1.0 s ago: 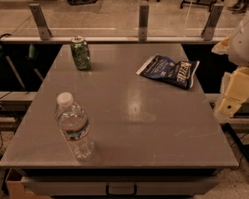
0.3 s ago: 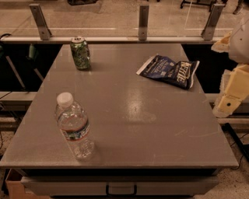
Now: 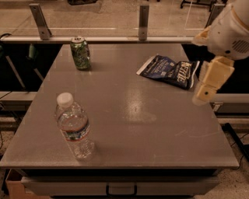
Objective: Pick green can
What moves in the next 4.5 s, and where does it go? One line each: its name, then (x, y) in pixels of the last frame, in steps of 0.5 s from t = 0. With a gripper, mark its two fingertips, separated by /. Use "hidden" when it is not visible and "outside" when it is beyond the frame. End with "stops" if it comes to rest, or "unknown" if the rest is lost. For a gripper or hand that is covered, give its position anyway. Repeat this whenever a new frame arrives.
green soda can: (81, 54) (81, 54) (81, 54) (81, 54) (81, 54) (81, 54) (81, 54) (79, 54) (79, 54) (81, 48)
robot gripper: (196, 102)/(193, 41) (160, 84)/(161, 31) (138, 74)/(144, 25) (126, 70)/(138, 24) (109, 69)/(126, 31) (89, 66)/(109, 37) (72, 59)/(89, 36) (67, 54)/(77, 41) (66, 53)/(72, 44) (69, 46)/(74, 38)

